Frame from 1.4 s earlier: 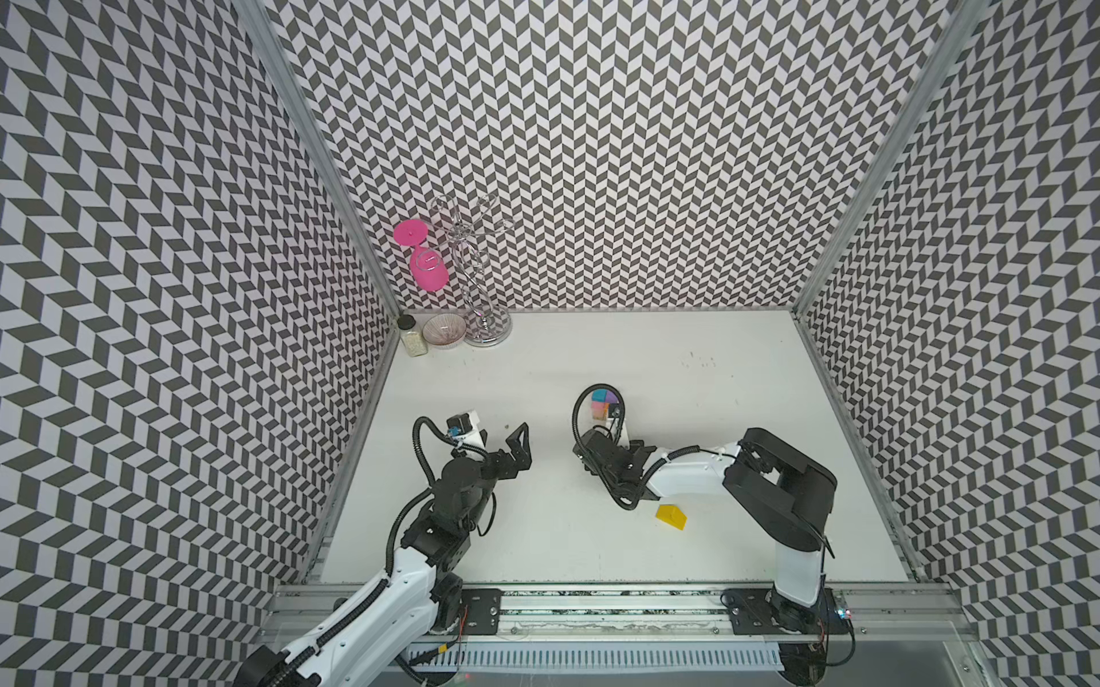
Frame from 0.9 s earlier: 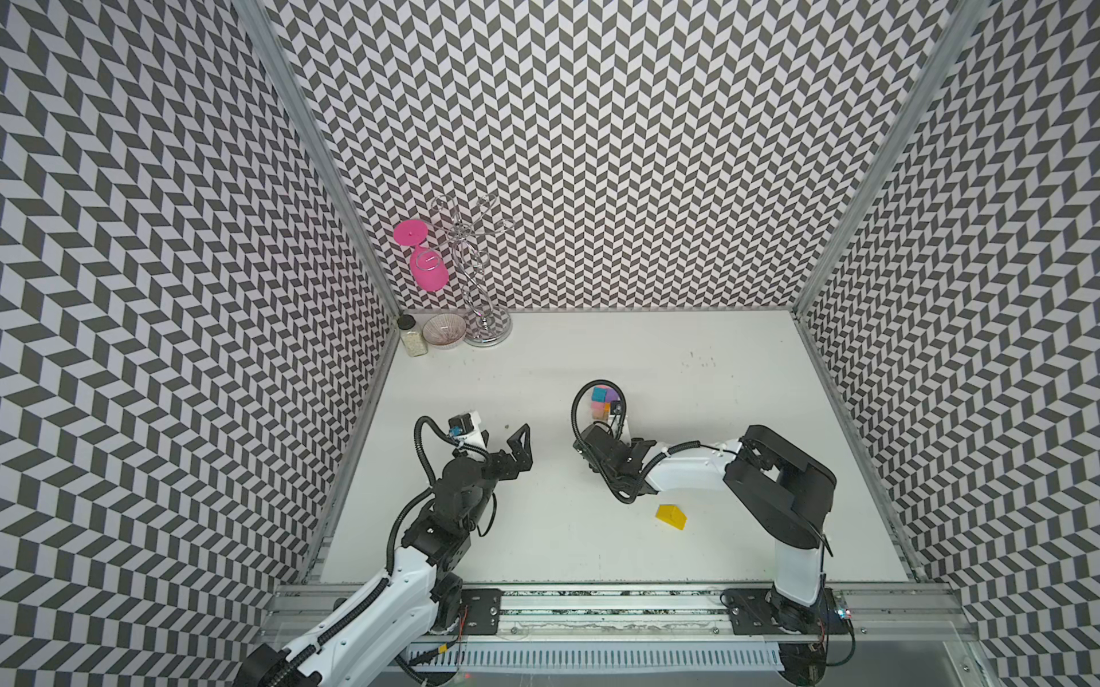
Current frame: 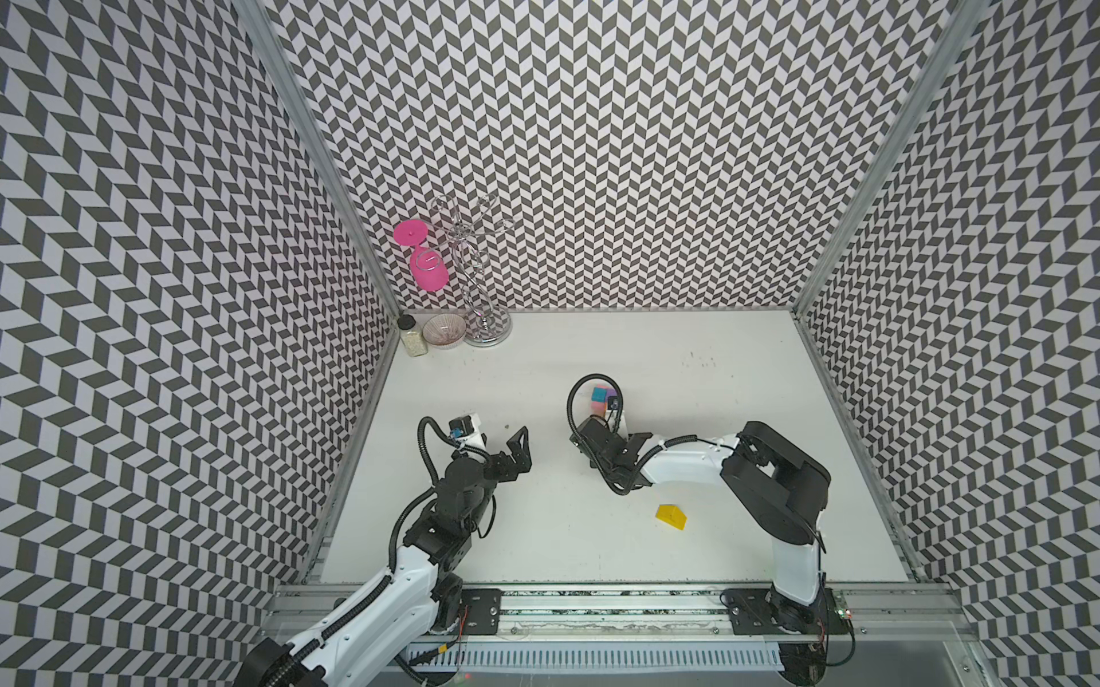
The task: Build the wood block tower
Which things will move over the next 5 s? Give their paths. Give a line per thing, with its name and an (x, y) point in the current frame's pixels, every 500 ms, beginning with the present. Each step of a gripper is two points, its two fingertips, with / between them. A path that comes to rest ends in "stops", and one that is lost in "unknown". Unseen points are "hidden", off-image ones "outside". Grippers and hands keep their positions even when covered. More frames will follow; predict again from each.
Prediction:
right gripper: (572, 440)/(586, 428) (578, 420)/(597, 410) (584, 400)/(607, 392) (588, 390)/(615, 383) (589, 392)/(617, 385) (590, 394)/(617, 387) (591, 394)/(618, 388) (591, 395)/(619, 388) (589, 396)/(618, 387) (591, 418)/(619, 398) (645, 509)/(632, 478)

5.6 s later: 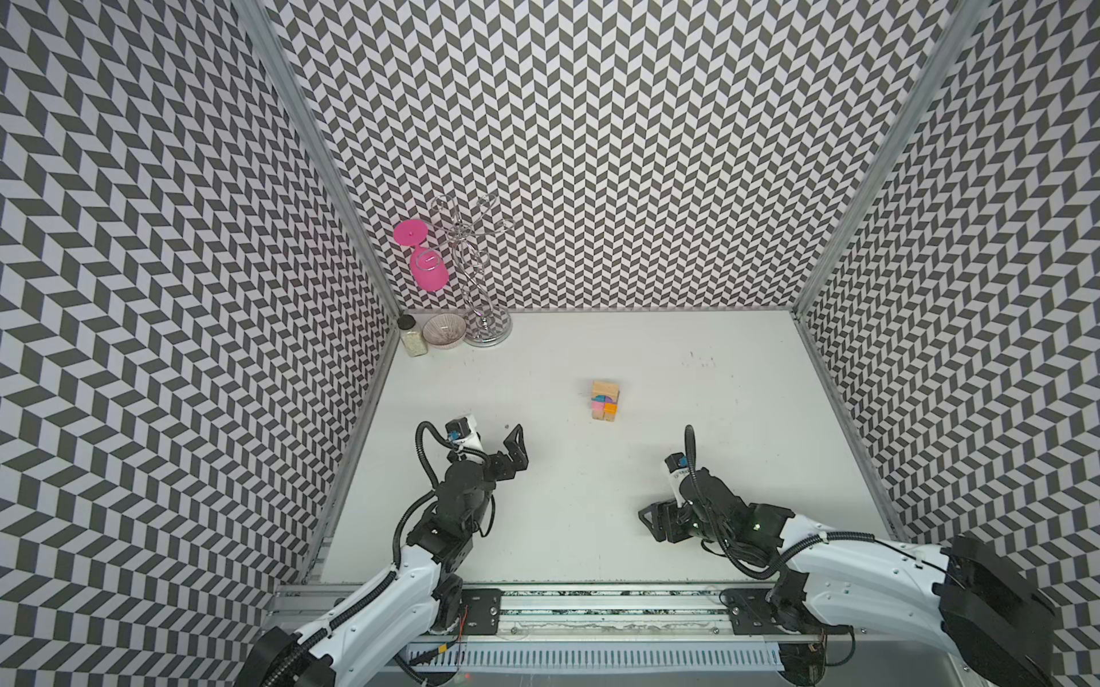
yellow wedge block: hidden hidden hidden (646, 488) (639, 407) (614, 399) (607, 383) stops
left gripper: (519, 424)/(504, 440) (528, 429)/(511, 443) (537, 429)/(522, 439) (547, 428)/(533, 435) (528, 426)/(514, 440) stops
right gripper: (657, 539)/(639, 512) (665, 548)/(648, 524) (657, 526)/(642, 504) (650, 505)/(636, 484) (631, 417)/(644, 402) (608, 408)/(624, 394) (605, 388)/(614, 374) stops

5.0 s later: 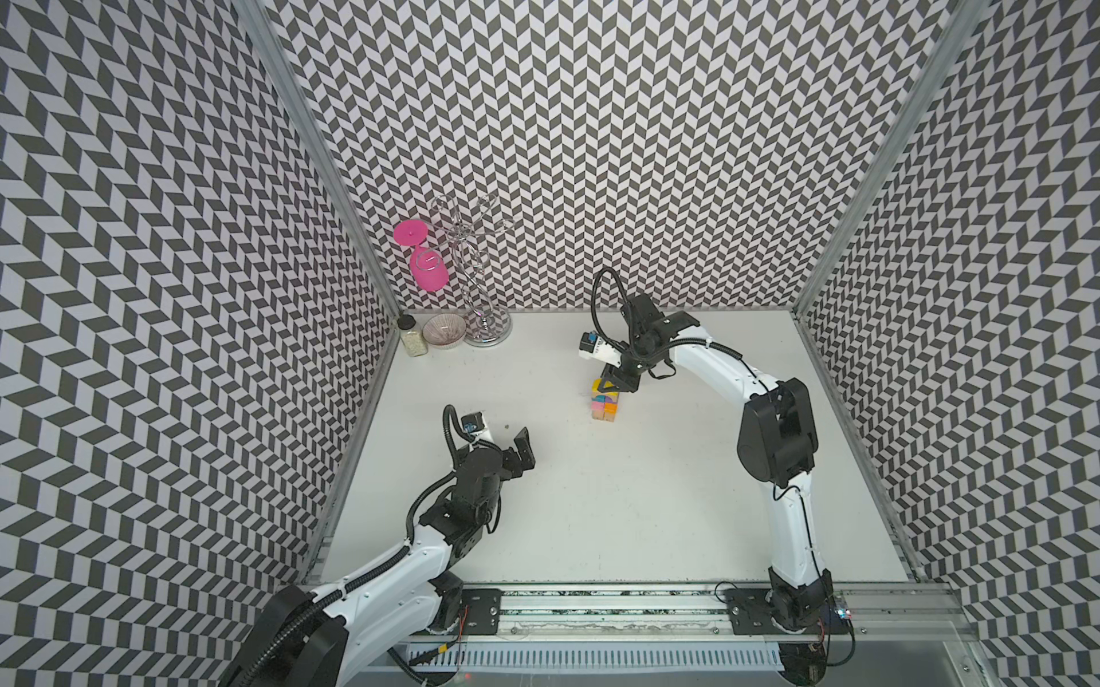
left gripper: (526, 426)/(514, 440) (526, 426)/(514, 440) (526, 426)/(514, 440) (526, 426)/(514, 440) (526, 426)/(514, 440) (526, 426)/(514, 440) (526, 426)/(514, 440) (526, 426)/(514, 440) (526, 426)/(514, 440) (522, 421)/(509, 437) (494, 401)/(459, 417)
right gripper: (600, 390)/(610, 376) (600, 390)/(610, 376) (601, 397)/(609, 376) (604, 406)/(609, 376) (607, 402)/(611, 374) (609, 401)/(613, 374) (608, 396)/(613, 372) (607, 395)/(612, 371) (605, 394)/(611, 371) (629, 385)/(642, 357) (692, 397)/(724, 391)

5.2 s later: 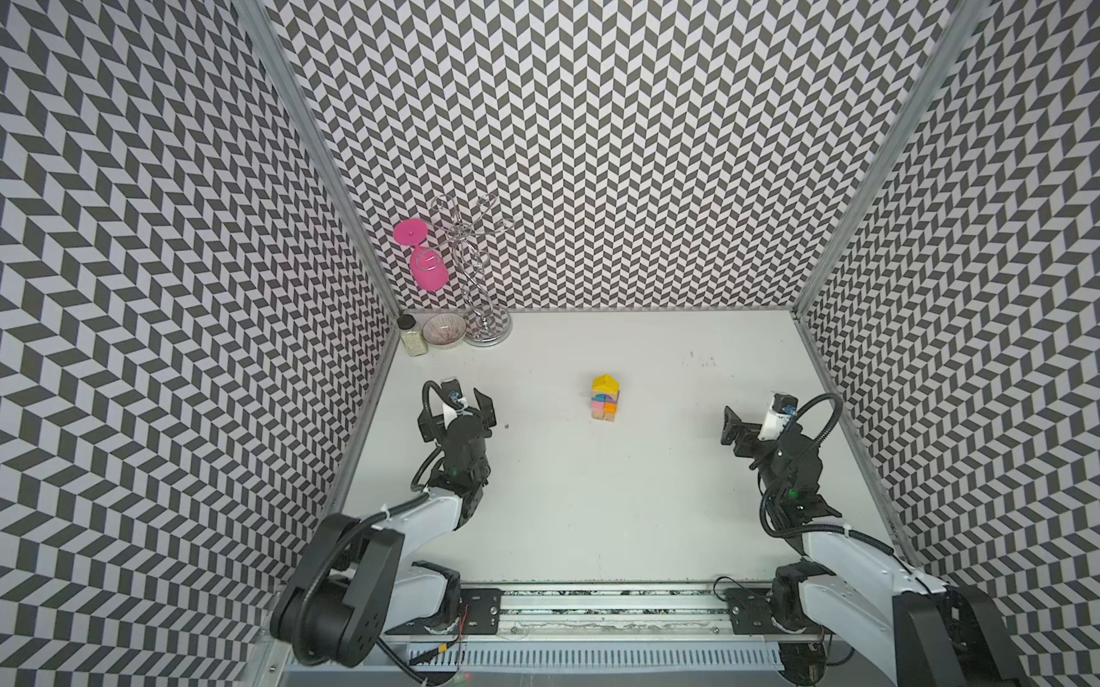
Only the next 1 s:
right gripper: (725, 407)/(768, 417) (727, 386)/(777, 393) (724, 388)/(775, 395)

